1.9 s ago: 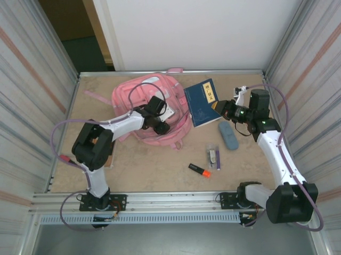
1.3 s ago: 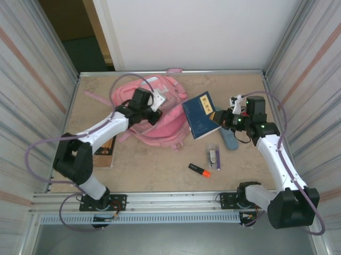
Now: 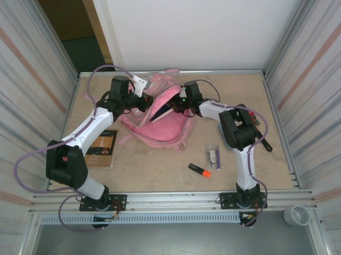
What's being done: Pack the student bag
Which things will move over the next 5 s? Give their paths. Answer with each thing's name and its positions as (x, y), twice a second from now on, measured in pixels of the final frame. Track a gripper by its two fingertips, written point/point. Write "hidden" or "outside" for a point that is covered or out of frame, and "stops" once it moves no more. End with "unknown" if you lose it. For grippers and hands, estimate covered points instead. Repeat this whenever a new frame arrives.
robot's left gripper: (154, 99)/(154, 99) (155, 99)/(155, 99) (141, 106)/(154, 109) (91, 139)/(103, 130) (86, 142)/(97, 133) (91, 142)/(101, 133) (101, 142)/(108, 135) (91, 140)/(101, 131) (86, 141)/(96, 132) (104, 144)/(112, 136) (84, 137)/(95, 127)
robot's right gripper: (163, 101)/(168, 105) (183, 109)/(191, 111) (170, 133)/(178, 130) (127, 146)/(136, 144) (109, 149)/(117, 150) (109, 149)/(116, 150) (110, 144)/(112, 144) (111, 142)/(116, 143) (107, 142)/(115, 143) (118, 141)/(122, 141) (115, 141)/(123, 141)

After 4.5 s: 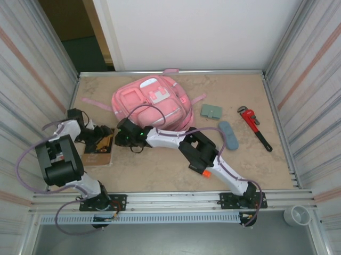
brown and black book: (98, 148) (98, 148) (100, 147) (114, 148) (124, 150) (126, 153) (131, 149) (134, 148) (137, 148) (136, 147) (133, 148)
robot's left gripper: (104, 144)/(112, 136) (84, 137)/(95, 127) (88, 143)/(98, 135) (101, 144)/(110, 136) (110, 152)/(119, 143) (108, 153)/(118, 144) (106, 147)/(114, 137) (112, 149)/(119, 137) (118, 152)/(126, 142) (125, 149)/(132, 141) (127, 146)/(132, 139)
robot's right gripper: (118, 141)/(122, 141) (115, 141)/(123, 141) (108, 143)/(118, 143) (121, 140)/(129, 140) (132, 140)/(136, 140) (132, 139)/(133, 139) (135, 134)/(135, 134) (137, 130)/(137, 130) (141, 142)/(148, 139) (141, 143)/(147, 141) (138, 147)/(144, 146)

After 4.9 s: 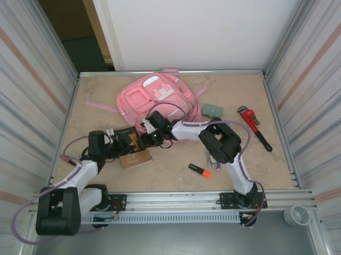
brown and black book: (133, 148) (132, 150) (131, 140) (132, 132) (140, 128) (160, 120) (192, 109) (208, 107) (201, 118) (194, 129) (178, 119)
robot's left gripper: (128, 147)/(133, 140) (127, 149)/(132, 143) (124, 135)/(128, 129) (130, 130)/(132, 123) (131, 129)/(133, 122) (128, 126)/(137, 120) (165, 115)/(176, 122) (171, 117)/(179, 125) (172, 118)/(173, 119) (158, 99)/(158, 99) (159, 101)/(160, 101)
robot's right gripper: (138, 147)/(144, 146) (141, 146)/(147, 145) (149, 127)/(161, 128) (143, 132)/(152, 138) (144, 130)/(145, 131) (185, 106)/(186, 107) (218, 103)/(219, 104) (217, 106)/(218, 107) (218, 113)/(219, 114) (200, 128)/(202, 130) (177, 112)/(178, 113)

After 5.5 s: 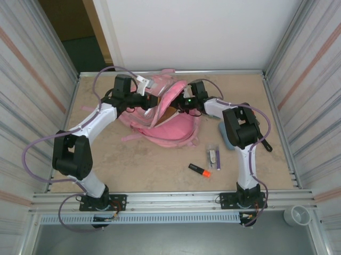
pink backpack: (160, 112) (160, 112) (159, 112) (155, 110) (153, 107) (154, 105) (156, 103) stops
robot's left gripper: (160, 100)/(161, 100) (159, 100)/(159, 100) (156, 110)/(157, 110) (156, 109)/(156, 109) (165, 107)/(166, 107) (156, 107)/(168, 106) (128, 136)/(138, 130) (137, 130)/(142, 127) (140, 124)/(140, 124) stops
robot's right gripper: (167, 105)/(169, 107) (180, 102)/(185, 106) (202, 106)/(210, 109) (196, 114)/(205, 116) (188, 124)/(196, 124) (174, 136)/(183, 135) (167, 137)/(175, 135) (166, 138)/(174, 136) (146, 142)/(151, 140) (143, 138)/(148, 136) (144, 135)/(147, 134)

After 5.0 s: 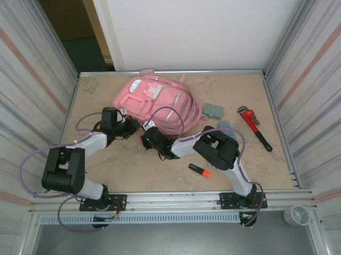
pink backpack: (157, 104) (158, 105) (157, 105) (151, 106) (147, 109) (150, 110) (150, 111) (150, 111) (150, 114) (148, 117) (147, 118)
robot's left gripper: (142, 126)/(142, 126) (142, 128)/(142, 127) (139, 128)/(139, 128) (129, 126)/(129, 126) (123, 129)/(127, 125) (144, 121)/(153, 126) (162, 134)/(165, 142) (167, 135)/(167, 136) (160, 135)/(160, 137) (168, 132)/(170, 142) (166, 135)/(167, 138)
robot's right gripper: (144, 135)/(147, 134) (148, 137)/(148, 137) (157, 140)/(157, 140) (179, 138)/(180, 138) (181, 138)/(182, 138) (172, 138)/(172, 138) (172, 137)/(172, 137) (175, 136)/(175, 136) (190, 127)/(190, 127) (171, 136)/(171, 136) (172, 136)/(173, 136)

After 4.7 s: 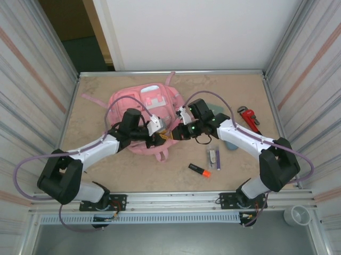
robot's left gripper: (167, 133)/(168, 139) (167, 137)/(167, 138) (161, 137)/(161, 138) (167, 133)/(170, 142) (166, 132)/(168, 136) (164, 131)/(165, 132) (164, 132)/(164, 132) (173, 128)/(178, 136) (127, 122)/(138, 121) (126, 127)/(137, 125) (125, 128)/(136, 126)
robot's right gripper: (171, 137)/(171, 137) (173, 135)/(173, 135) (189, 125)/(189, 125) (173, 131)/(173, 131) (172, 130)/(172, 130) (185, 122)/(185, 122) (180, 116)/(180, 116) (188, 112)/(192, 113) (170, 122)/(177, 121) (176, 112)/(181, 107) (176, 113)/(178, 108)

